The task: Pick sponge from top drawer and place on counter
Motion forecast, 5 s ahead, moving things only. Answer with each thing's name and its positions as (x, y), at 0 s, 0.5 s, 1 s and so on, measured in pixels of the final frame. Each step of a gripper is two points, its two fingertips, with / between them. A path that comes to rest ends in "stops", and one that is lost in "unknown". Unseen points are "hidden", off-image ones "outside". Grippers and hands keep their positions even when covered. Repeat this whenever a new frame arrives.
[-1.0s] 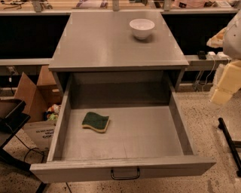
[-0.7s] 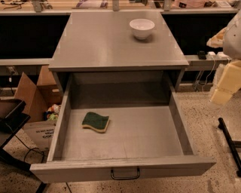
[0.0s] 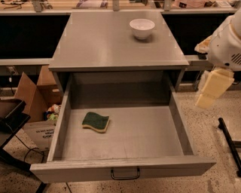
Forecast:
green and yellow sponge: (96, 122) (96, 122) (96, 122) (96, 122) (96, 122) (96, 122) (96, 122) (96, 122) (95, 120) (95, 117) (91, 90)
robot gripper with yellow fingers: (200, 109)/(197, 97) (183, 116)/(180, 104) (166, 122)/(164, 110) (143, 127)/(142, 115) (110, 130)/(110, 119) (90, 132)/(94, 119) (80, 136)/(85, 121) (88, 133)/(93, 120) (93, 128)/(96, 120) (93, 125)/(95, 116) (89, 98)/(92, 89)

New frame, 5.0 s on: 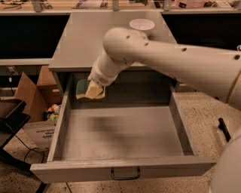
green and yellow sponge: (91, 90) (89, 71) (87, 61) (80, 41) (73, 20) (69, 28) (73, 37) (73, 38) (75, 48) stops
robot gripper with yellow fingers: (89, 98)/(92, 89) (87, 78)/(90, 69) (84, 67)/(87, 59) (77, 47)/(80, 39) (70, 27)/(74, 20) (65, 34)/(70, 27) (68, 43)/(73, 36) (68, 43)/(73, 36) (64, 47)/(69, 36) (63, 43)/(67, 29) (66, 22)/(69, 11)

